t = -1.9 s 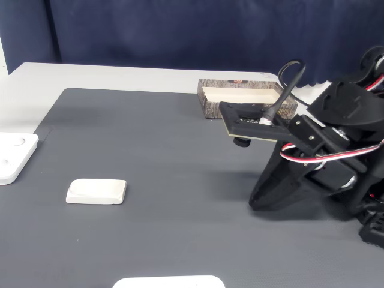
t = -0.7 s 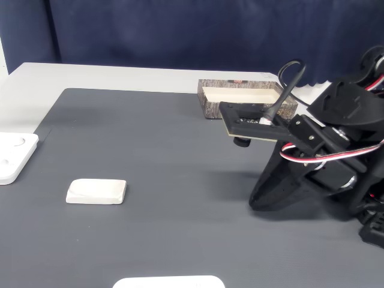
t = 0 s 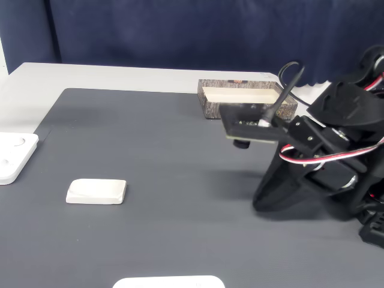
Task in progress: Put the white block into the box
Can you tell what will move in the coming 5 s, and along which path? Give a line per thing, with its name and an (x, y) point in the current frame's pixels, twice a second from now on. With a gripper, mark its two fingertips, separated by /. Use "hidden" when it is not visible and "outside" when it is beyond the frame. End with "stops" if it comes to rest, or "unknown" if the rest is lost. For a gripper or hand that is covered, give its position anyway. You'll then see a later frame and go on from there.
gripper: (254, 203)/(254, 203) (255, 181)/(255, 181) (230, 166)/(230, 166) (177, 161)/(177, 161) (135, 166)/(135, 166) (102, 164)/(102, 164) (92, 170)/(92, 170) (88, 178)/(88, 178) (86, 172)/(84, 174) (93, 171)/(79, 186) (95, 168)/(74, 191)

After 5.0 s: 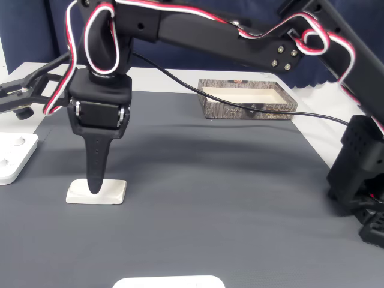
gripper: (95, 168)/(74, 191) (95, 168)/(72, 193) (94, 171)/(71, 196) (95, 179)/(70, 208) (96, 184)/(70, 213) (95, 186)/(70, 215) (95, 187)/(72, 213) (95, 187)/(73, 213) (94, 187)/(75, 209) (93, 188)/(74, 210) (92, 190)/(73, 212)

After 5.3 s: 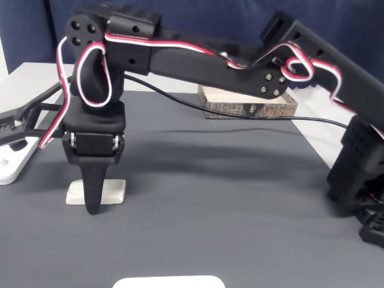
white block: (96, 192) (96, 192) (101, 192) (127, 171) (175, 119) (226, 66) (254, 73) (250, 81) (246, 88) (241, 96) (240, 97)
gripper: (91, 192)/(73, 214) (91, 194)/(80, 207) (91, 195)/(82, 206) (122, 180)/(113, 190) (164, 114)/(153, 118) (221, 64)/(209, 62) (248, 67)/(238, 62) (249, 78)/(241, 73) (240, 83)/(233, 77) (234, 91)/(228, 86) (232, 89)/(225, 83)

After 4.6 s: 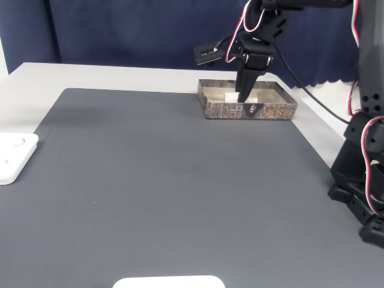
gripper: (234, 92)/(227, 87) (232, 89)/(224, 83) (231, 88)/(217, 76) (225, 70)/(208, 54) (220, 59)/(201, 48) (205, 83)/(205, 83) (211, 144)/(211, 144) (237, 176)/(237, 176) (247, 186)/(247, 186) (240, 182)/(240, 182) (241, 191)/(241, 191)

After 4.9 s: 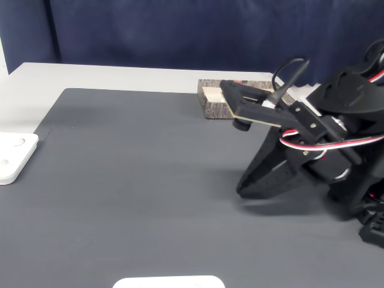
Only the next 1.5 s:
gripper: (241, 189)/(241, 189) (246, 199)/(247, 199) (251, 201)/(251, 202) (251, 201)/(251, 202)

